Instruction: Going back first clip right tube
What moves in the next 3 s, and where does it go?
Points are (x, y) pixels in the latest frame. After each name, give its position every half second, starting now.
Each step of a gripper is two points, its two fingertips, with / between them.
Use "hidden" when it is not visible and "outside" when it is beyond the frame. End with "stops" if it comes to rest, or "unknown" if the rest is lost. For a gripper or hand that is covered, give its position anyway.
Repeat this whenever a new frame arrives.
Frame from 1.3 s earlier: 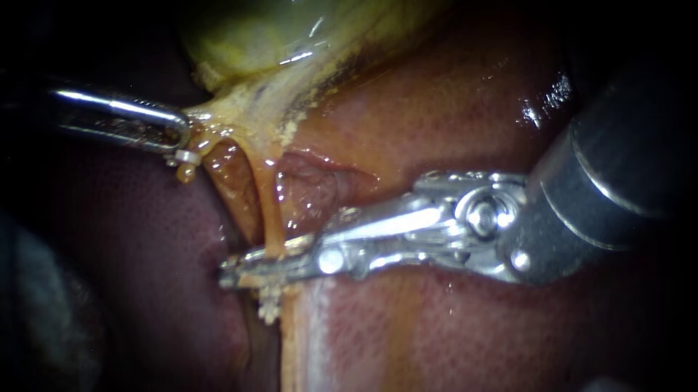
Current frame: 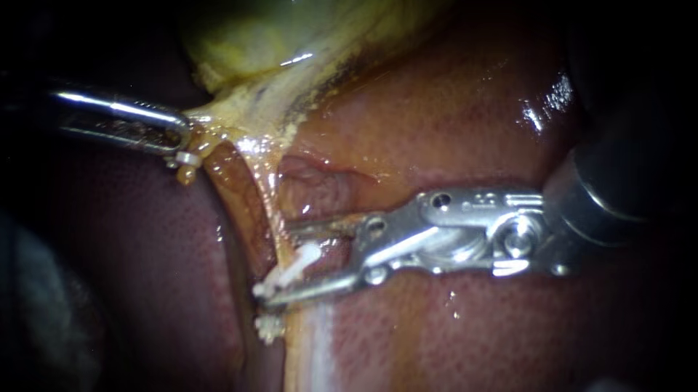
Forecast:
white surgical clip: (289, 270) (287, 270) (286, 271) (284, 271) (282, 272) (287, 275) (308, 283)
gallbladder with tubes: (292, 71) (292, 71) (292, 71) (292, 71) (293, 71) (298, 74) (314, 83)
left gripper: (189, 133)/(180, 149) (188, 133)/(180, 150) (187, 134)/(179, 150) (187, 134)/(179, 150) (187, 134)/(179, 151) (199, 139)/(190, 155) (238, 148)/(228, 167)
right gripper: (285, 229)/(265, 303) (306, 220)/(295, 294) (328, 211)/(324, 286) (354, 202)/(357, 278) (394, 195)/(398, 274) (416, 187)/(418, 265) (422, 191)/(425, 269)

